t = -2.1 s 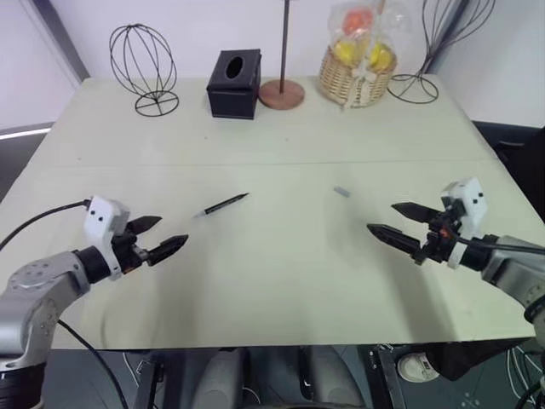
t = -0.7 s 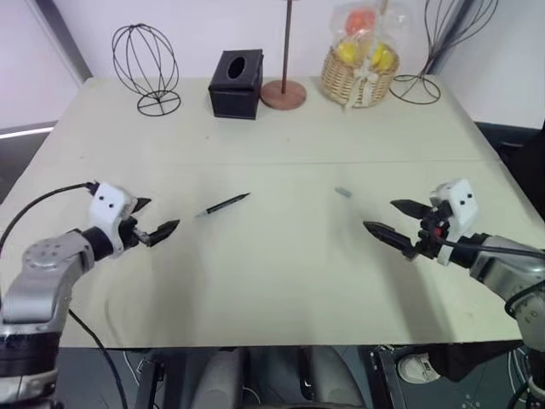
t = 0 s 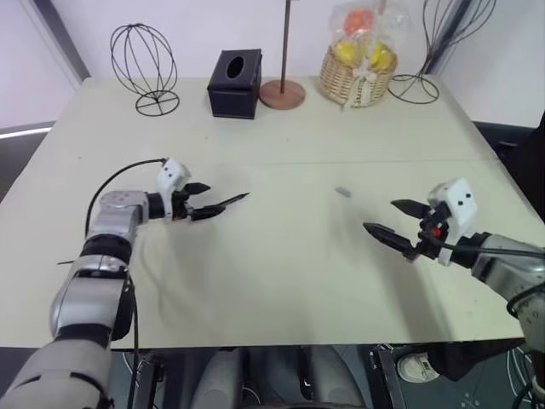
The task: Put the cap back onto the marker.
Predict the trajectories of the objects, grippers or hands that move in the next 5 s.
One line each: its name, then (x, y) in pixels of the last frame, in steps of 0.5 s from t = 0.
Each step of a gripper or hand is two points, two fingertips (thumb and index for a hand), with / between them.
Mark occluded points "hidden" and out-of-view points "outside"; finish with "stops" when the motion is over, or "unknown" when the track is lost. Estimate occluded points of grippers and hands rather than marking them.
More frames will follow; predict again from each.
black marker: (222, 204) (222, 204) (222, 204) (222, 204) (222, 204) (222, 204) (223, 194) (236, 165) (230, 175) (225, 185) (225, 189)
left gripper: (211, 187)/(227, 207) (235, 187)/(250, 209) (234, 188)/(247, 208) (232, 189)/(244, 206) (231, 191)/(240, 204) (230, 193)/(238, 204) (235, 189)/(237, 193) (250, 165)/(250, 170) (244, 175)/(244, 181) (239, 186)/(238, 191) (239, 190)/(238, 195)
right gripper: (390, 202)/(363, 223) (399, 210)/(369, 229) (398, 208)/(367, 226) (395, 206)/(364, 224) (392, 203)/(361, 222) (391, 203)/(361, 222) (389, 199)/(360, 218) (380, 185)/(358, 207) (366, 184)/(345, 204) (353, 182)/(333, 201) (343, 183)/(328, 196)
human hand: outside outside outside outside (507, 135)/(491, 148) (496, 140)/(484, 143) (496, 141)/(485, 144) (495, 147)/(491, 153) outside outside outside

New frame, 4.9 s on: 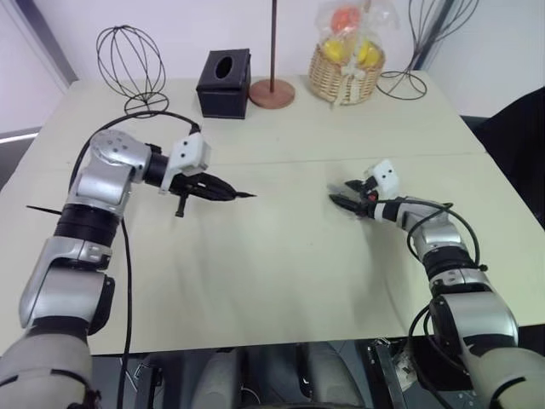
black marker: (222, 191) (234, 183) (246, 176) (258, 179) (268, 186) (271, 189) (271, 189) (272, 190) (271, 193) (271, 191) (276, 198)
small gray marker cap: (335, 188) (330, 192) (326, 195) (321, 196) (314, 196) (310, 196) (309, 198) (308, 199) (301, 198) (300, 196) (303, 204)
left gripper: (237, 192)/(236, 197) (248, 184)/(247, 189) (259, 176)/(259, 181) (271, 179)/(270, 184) (279, 187)/(278, 192) (283, 190)/(281, 194) (282, 190)/(280, 194) (283, 191)/(281, 195) (286, 192)/(284, 197) (286, 190)/(284, 196) (290, 197)/(288, 203)
right gripper: (344, 182)/(329, 195) (337, 187)/(327, 198) (331, 192)/(326, 200) (325, 193)/(322, 201) (317, 193)/(315, 200) (314, 193)/(311, 201) (312, 195)/(309, 202) (311, 197)/(308, 204) (306, 196)/(303, 203) (304, 191)/(302, 200) (305, 187)/(303, 200)

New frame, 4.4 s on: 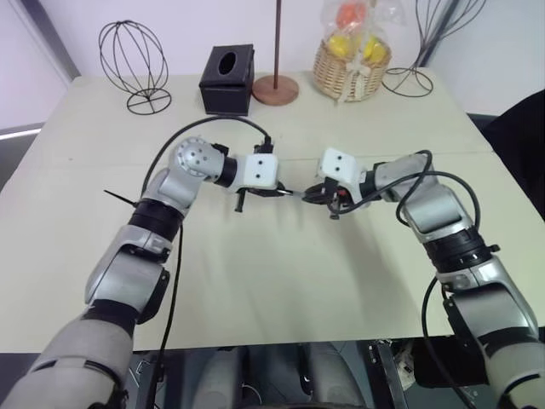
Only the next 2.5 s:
black marker: (270, 190) (275, 197) (280, 203) (281, 208) (226, 203) (188, 216)
small gray marker cap: (299, 194) (302, 202) (306, 210) (306, 215) (246, 197) (198, 193)
left gripper: (285, 189)/(284, 194) (289, 196)/(287, 201) (293, 203)/(290, 208) (293, 207)/(291, 213) (235, 198)/(236, 203) (180, 196)/(196, 204)
right gripper: (304, 192)/(301, 199) (305, 188)/(303, 200) (306, 184)/(304, 201) (310, 183)/(307, 202) (348, 175)/(338, 190) (376, 171)/(362, 181)

